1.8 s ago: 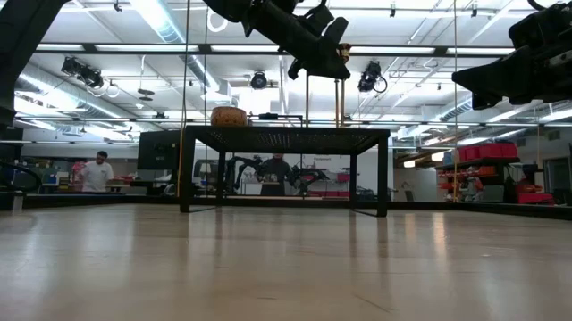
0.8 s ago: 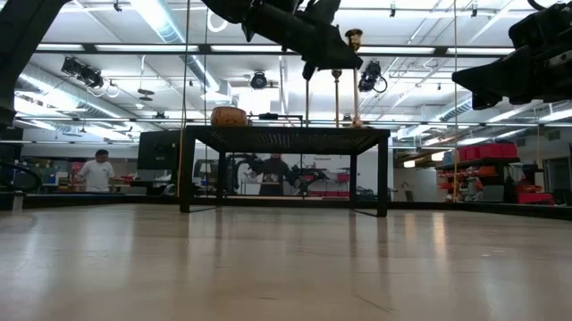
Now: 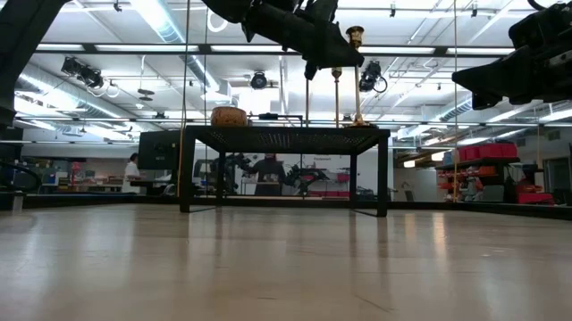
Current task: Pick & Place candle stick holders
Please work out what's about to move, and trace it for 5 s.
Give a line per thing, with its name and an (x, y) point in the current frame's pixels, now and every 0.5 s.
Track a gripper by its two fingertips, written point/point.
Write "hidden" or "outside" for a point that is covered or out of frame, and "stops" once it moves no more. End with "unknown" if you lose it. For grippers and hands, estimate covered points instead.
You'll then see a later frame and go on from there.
robot's left gripper: (363, 63)/(364, 61) (362, 62)/(363, 60) (362, 61)/(363, 60) (358, 63)/(359, 61) (357, 63)/(358, 61) (356, 63)/(357, 61) (355, 66)/(359, 59) (353, 68)/(359, 59) (350, 68)/(359, 54) (340, 69)/(348, 57) (323, 58)/(331, 48)

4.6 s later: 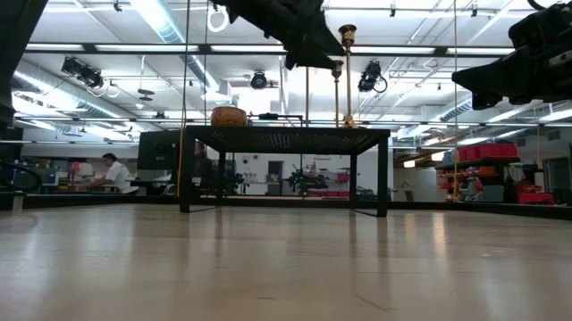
brass candlestick holder: (307, 86) (307, 86) (307, 86) (307, 86) (307, 86) (305, 85) (302, 84) (299, 83) (297, 82) (293, 81) (286, 84)
robot's left gripper: (338, 66)/(345, 53) (319, 57)/(327, 48) (295, 72)/(305, 68) (303, 77)/(314, 72) (306, 78)/(314, 74) (308, 77)/(312, 75) (310, 76)/(310, 75) (303, 76)/(304, 75) (301, 71)/(302, 71) (295, 70)/(295, 69) (289, 75)/(290, 74)

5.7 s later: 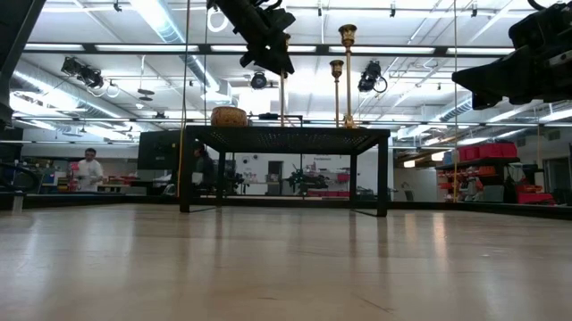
robot's left gripper: (287, 76)/(293, 73) (288, 75)/(301, 65) (288, 72)/(303, 59) (286, 51)/(300, 36) (303, 19)/(313, 3) (310, 16)/outside (311, 22)/(326, 9) (317, 19)/(331, 5) (327, 36)/(344, 24) (334, 52)/(352, 43) (332, 64)/(351, 57)

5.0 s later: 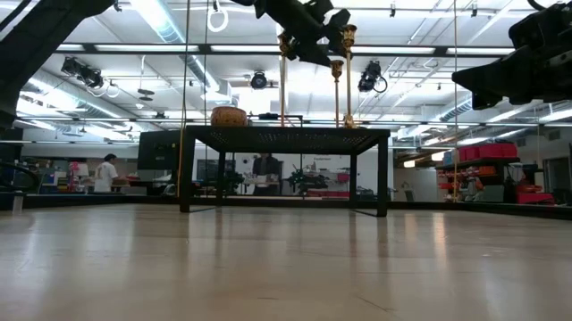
brass candlestick holder: (337, 100) (337, 100) (337, 100) (337, 100) (337, 100) (337, 100) (338, 97) (341, 91) stops
robot's left gripper: (332, 64)/(351, 57) (332, 74)/(351, 68) (335, 73)/(349, 68) (337, 73)/(348, 68) (338, 72)/(347, 69) (338, 72)/(347, 69) (339, 70)/(348, 67) (340, 59)/(348, 56) (344, 58)/(351, 54) stops

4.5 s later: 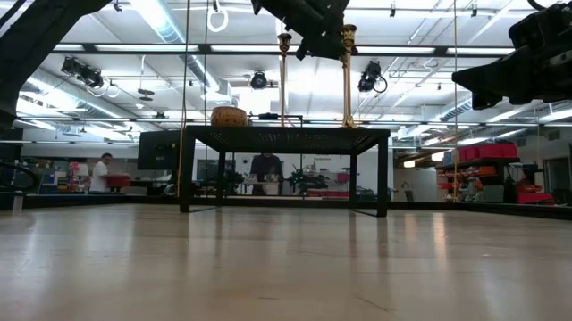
robot's left gripper: (348, 59)/(356, 53) (346, 61)/(354, 56) (344, 63)/(352, 58) (344, 63)/(352, 58) (345, 62)/(353, 57) (346, 61)/(353, 56) (345, 62)/(353, 56) (342, 65)/(351, 59) (340, 67)/(354, 56) (340, 66)/(354, 55) (338, 60)/(353, 49)

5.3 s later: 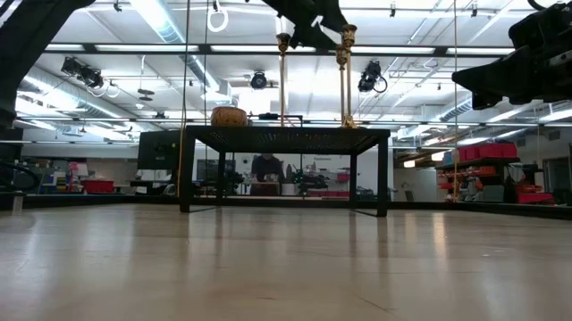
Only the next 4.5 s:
robot's left gripper: (338, 50)/(352, 38) (333, 33)/(346, 20) (329, 15)/outside (303, 12)/outside (282, 29)/(297, 21) (281, 33)/(295, 22) (287, 46)/(300, 36) (287, 45)/(298, 37) (290, 47)/(298, 41) (293, 48)/(300, 43)

